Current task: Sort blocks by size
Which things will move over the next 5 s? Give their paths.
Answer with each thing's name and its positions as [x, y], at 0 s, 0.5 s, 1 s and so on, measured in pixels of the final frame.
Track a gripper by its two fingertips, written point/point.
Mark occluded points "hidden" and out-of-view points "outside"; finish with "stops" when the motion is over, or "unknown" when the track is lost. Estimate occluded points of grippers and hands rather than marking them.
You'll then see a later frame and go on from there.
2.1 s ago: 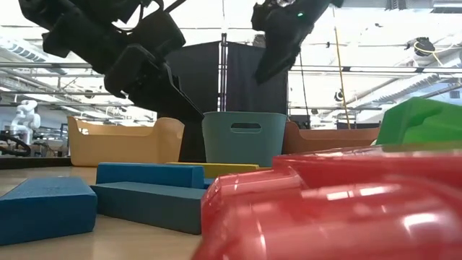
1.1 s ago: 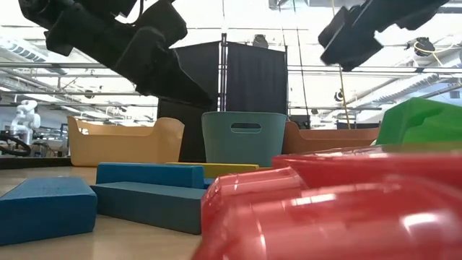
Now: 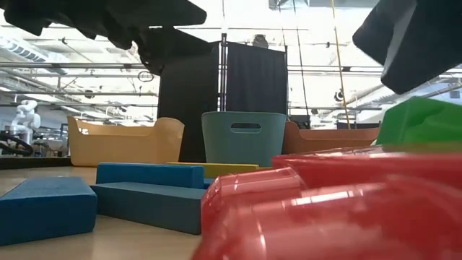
large green plastic block: [424, 131] [409, 136] [416, 138] [401, 142] [364, 131] [305, 73] [259, 56] [242, 92] [243, 121] hidden hidden
dark teal wooden block: [156, 207] [154, 206] [154, 206] [152, 205] [143, 203] stops
robot's left gripper: [213, 48]/[205, 19] [222, 72]/[219, 46] [227, 73]/[225, 46] [226, 74]/[224, 46] [208, 77]/[205, 47] [199, 72]/[196, 39] [192, 76]/[187, 44] [190, 81]/[186, 52] [194, 96]/[196, 77] [199, 113]/[204, 103] [200, 115]/[197, 103]
robot's right gripper: outside/[392, 81] outside/[432, 133] outside/[408, 150] [457, 211]/[389, 189] [412, 188]/[369, 175] [318, 79]/[306, 79] [256, 55]/[256, 58] [239, 96]/[243, 99] [239, 128]/[243, 130] [236, 127]/[241, 129] [233, 94]/[238, 98]

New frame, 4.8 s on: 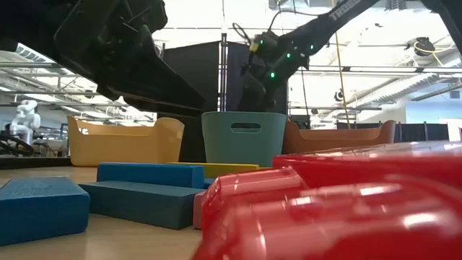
large red plastic block: [341, 207] [341, 207] [341, 207] [341, 207] [341, 207] [343, 206] [352, 203] [356, 208] [357, 209] [357, 209] [359, 200]
robot's left gripper: [201, 113]/[202, 104] [193, 108]/[184, 89] [178, 79]/[154, 42] [203, 105]/[182, 80] [226, 53]/outside [223, 127]/[174, 105] [266, 176]/[265, 218] [286, 160]/[312, 176] [245, 77]/[262, 74] [215, 98]/[226, 104] [214, 100]/[225, 105]
robot's right gripper: [234, 114]/[240, 117] [240, 71]/[240, 79] [253, 30]/[240, 47] [309, 24]/[269, 49] [344, 0]/[290, 38] outside/[364, 39] outside/[359, 69] outside/[360, 75] outside/[296, 124] outside/[268, 240] outside

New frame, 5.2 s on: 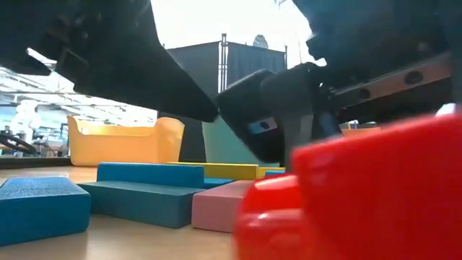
large red plastic block: [359, 196] [299, 82] [261, 49] [245, 76] [244, 117] [244, 135] hidden hidden hidden hidden hidden
robot's left gripper: [202, 103]/[213, 109] [166, 82]/[174, 82] [154, 96]/[163, 100] [158, 119]/[167, 128] [163, 130]/[173, 144] [174, 143]/[182, 159] [206, 164]/[209, 177] [223, 174]/[225, 179] [224, 176]/[228, 176] [220, 177]/[220, 177] [204, 138]/[204, 138]
robot's right gripper: outside/[326, 234] [328, 92]/[278, 108] [261, 44]/[249, 50] [243, 81]/[244, 83] [241, 122]/[242, 124] [240, 123]/[242, 125] [249, 89]/[252, 93] [287, 72]/[286, 82] [315, 73]/[310, 86] [310, 74]/[308, 85] [305, 64]/[304, 76]

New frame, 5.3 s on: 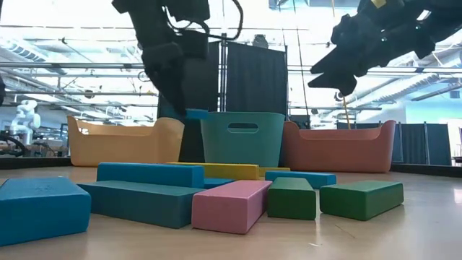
blue wooden block: [188, 113] [172, 95] [160, 94] [151, 123] hidden hidden hidden hidden hidden hidden hidden
yellow wooden block: [269, 172] [269, 172] [269, 172] [269, 172] [269, 172] [269, 172] [269, 172] [269, 172] [269, 172] [257, 133] [244, 80]
robot's left gripper: [182, 116]/[182, 115] [164, 83]/[165, 82] [152, 93]/[155, 94] [149, 125]/[152, 125] [144, 143]/[147, 144] [139, 142]/[146, 145] [144, 122]/[151, 124] [155, 100]/[162, 100] [174, 91]/[178, 90] [188, 79]/[190, 76] [206, 59]/[207, 51]
robot's right gripper: [309, 71]/[308, 84] [309, 69]/[307, 81] [309, 68]/[307, 81] [310, 72]/[308, 84] [309, 113]/[306, 121] [297, 141]/[292, 143] [290, 157]/[285, 157] [279, 176]/[276, 174] [275, 178]/[274, 177] [263, 142]/[262, 142] [249, 77]/[249, 79]

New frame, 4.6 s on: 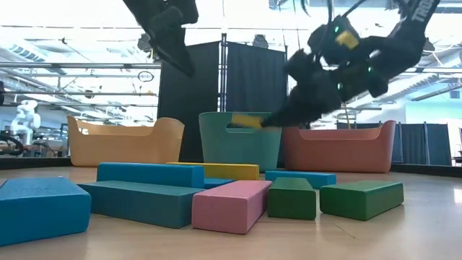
yellow wooden block: [254, 123] [241, 69] [235, 56] [235, 56] [236, 56] [233, 58] [225, 65] [197, 58] [183, 71] [168, 95] [154, 127]
robot's left gripper: [191, 76]/[193, 72] [209, 55]/[210, 46] [219, 52]/[221, 43] [227, 61]/[229, 53] [229, 57]/[230, 54] [228, 59]/[229, 57] [217, 64]/[218, 64] [189, 58]/[191, 57] [175, 68]/[177, 68] [160, 93]/[163, 93] [144, 127]/[146, 128]
robot's right gripper: [260, 126]/[259, 127] [246, 71]/[246, 74] [240, 58]/[241, 60] [240, 57]/[240, 60] [240, 58]/[241, 60] [241, 56]/[241, 62] [258, 78]/[262, 81] [267, 91]/[269, 94] [277, 92]/[277, 96] [284, 104]/[284, 108] [284, 101]/[283, 105]

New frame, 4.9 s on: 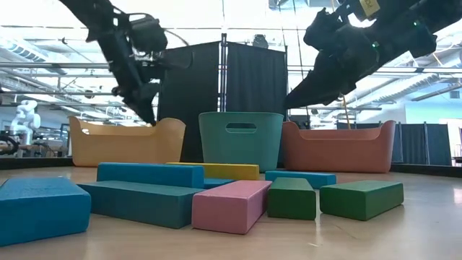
blue wooden block: [300, 180] [300, 180] [300, 180] [300, 180] [297, 179] [293, 176] [289, 174] [284, 171] [246, 129] [222, 103] [222, 101]
robot's left gripper: [148, 123]/[150, 124] [133, 136]/[137, 137] [138, 120]/[147, 121] [156, 86]/[158, 80] [170, 68]/[169, 60] [193, 95]/[191, 90] [207, 107]/[205, 105] [209, 106]/[205, 102] [215, 99]/[207, 92] [213, 102]/[205, 96] [210, 101]/[206, 99]
robot's right gripper: [285, 102]/[283, 106] [284, 100]/[283, 105] [305, 103]/[300, 111] [310, 154]/[306, 158] [302, 165]/[303, 163] [298, 161]/[305, 158] [296, 189]/[303, 185] [286, 175]/[287, 173] [237, 122]/[240, 120] [223, 105]/[228, 103] [223, 104]/[227, 103]

